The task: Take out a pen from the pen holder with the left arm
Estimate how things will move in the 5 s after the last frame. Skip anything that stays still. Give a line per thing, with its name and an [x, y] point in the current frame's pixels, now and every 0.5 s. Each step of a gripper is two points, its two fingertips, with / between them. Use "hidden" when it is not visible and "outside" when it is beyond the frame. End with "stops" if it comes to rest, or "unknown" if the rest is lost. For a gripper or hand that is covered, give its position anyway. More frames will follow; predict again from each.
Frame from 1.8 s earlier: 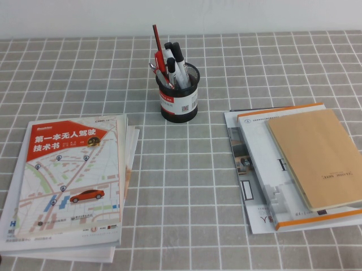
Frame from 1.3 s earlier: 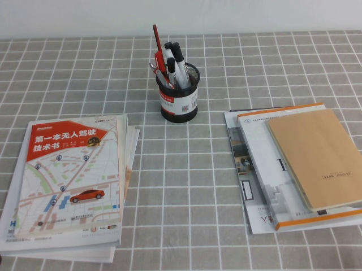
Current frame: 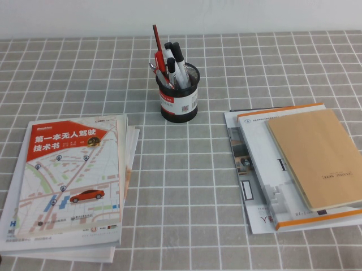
robot's left gripper: outside outside outside outside/[1, 98] [104, 81]/[138, 89] [142, 76]/[171, 80] [145, 76]/[172, 75] [154, 75]/[178, 75] [158, 78]/[178, 77] [149, 73]/[162, 70] [159, 71]/[170, 70]

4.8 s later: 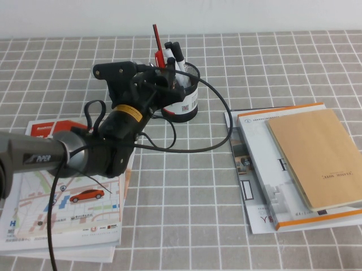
silver pen: [169, 84] [170, 84] [175, 73] [165, 49] hidden [219, 131] [209, 129] [211, 120] [208, 121] [198, 148] [191, 158]
robot's left gripper: [158, 71]/[171, 70] [163, 71]/[166, 71] [164, 57]/[167, 57] [155, 24]/[158, 24] [150, 17]/[154, 18] [222, 124]/[225, 128] [206, 116]/[209, 118] [212, 111]/[215, 113] [204, 105]/[207, 106] [200, 109]/[217, 114] [213, 104]/[231, 112]

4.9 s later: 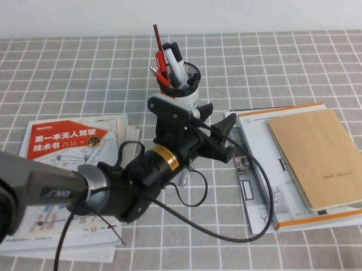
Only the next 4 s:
robot's left gripper: [212, 109]/[231, 117] [200, 81]/[201, 82] [131, 142]/[131, 142] [88, 198]/[88, 198] [23, 215]/[23, 215] outside outside stops

